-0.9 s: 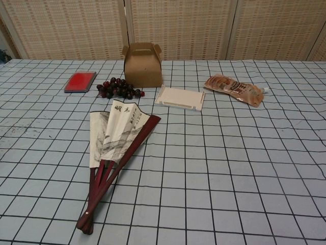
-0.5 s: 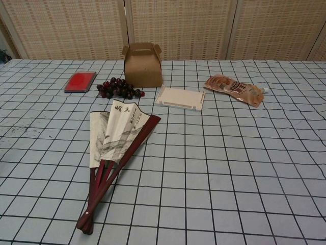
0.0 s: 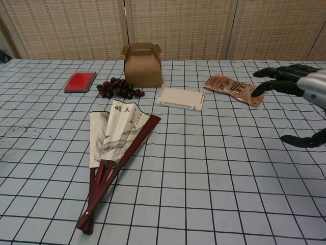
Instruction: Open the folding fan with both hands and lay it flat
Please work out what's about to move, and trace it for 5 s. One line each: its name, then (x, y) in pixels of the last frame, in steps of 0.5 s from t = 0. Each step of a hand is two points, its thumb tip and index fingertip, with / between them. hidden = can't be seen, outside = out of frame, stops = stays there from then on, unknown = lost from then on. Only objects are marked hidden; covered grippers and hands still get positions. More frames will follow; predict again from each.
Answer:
folding paper fan: (115, 150) (115, 150) (115, 150) (115, 151) (110, 148) (96, 125) (86, 101) (77, 83) (74, 83) (70, 82) (67, 77)
left robot hand: outside outside outside outside outside outside (21, 132)/(34, 87) (49, 140)/(59, 99) (55, 125)/(55, 96) (59, 115)/(52, 94) (62, 108)/(51, 92)
right robot hand: (281, 138)/(252, 95) (203, 140)/(183, 111) (155, 151)/(140, 129) (133, 160)/(124, 145) (125, 151)/(121, 141) (119, 121)/(117, 115) (115, 94)/(117, 88) (110, 76)/(114, 68) (106, 74)/(110, 67) (101, 73)/(105, 65) (97, 67)/(103, 59)

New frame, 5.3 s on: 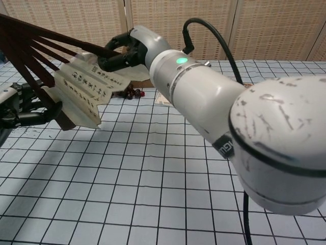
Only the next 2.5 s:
folding paper fan: (68, 72) (81, 62) (94, 64) (115, 78) (135, 97) (155, 135)
left robot hand: (61, 103)/(49, 90) (47, 95)/(40, 85) (32, 97)/(27, 88) (26, 105)/(28, 93) (28, 121)/(38, 100) (18, 136)/(19, 99)
right robot hand: (99, 61)/(104, 54) (125, 47)/(129, 39) (159, 42)/(158, 37) (181, 51)/(180, 44) (208, 84)/(205, 77) (251, 137)/(247, 132)

